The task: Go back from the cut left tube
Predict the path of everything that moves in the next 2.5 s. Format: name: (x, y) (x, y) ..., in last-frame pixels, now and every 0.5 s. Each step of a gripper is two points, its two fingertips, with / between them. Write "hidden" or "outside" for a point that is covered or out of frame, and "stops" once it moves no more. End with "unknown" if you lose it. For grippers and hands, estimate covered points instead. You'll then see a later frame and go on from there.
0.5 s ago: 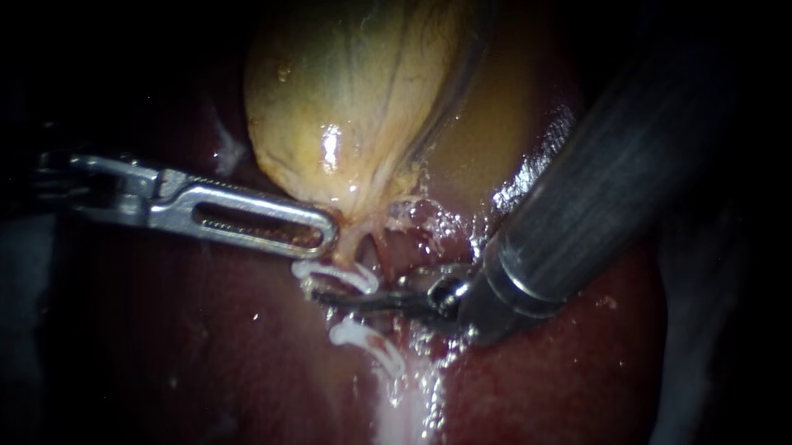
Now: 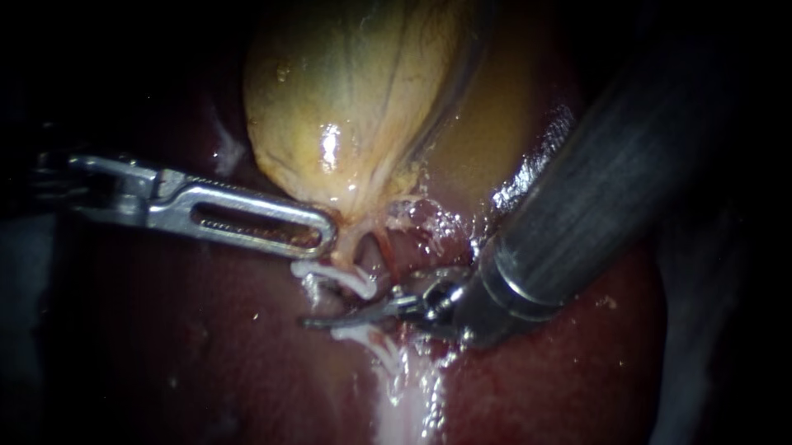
white surgical clip: (334, 276) (332, 274) (331, 273) (335, 274) (353, 281) (359, 284)
left gripper: (334, 235)/(337, 226) (329, 232)/(332, 224) (329, 231)/(332, 222) (334, 233)/(337, 224) (357, 245)/(359, 236) (369, 250)/(370, 241)
right gripper: (298, 323)/(304, 321) (325, 358)/(343, 346) (408, 353)/(401, 297) (478, 310)/(465, 242) (486, 299)/(471, 228) (490, 292)/(475, 220)

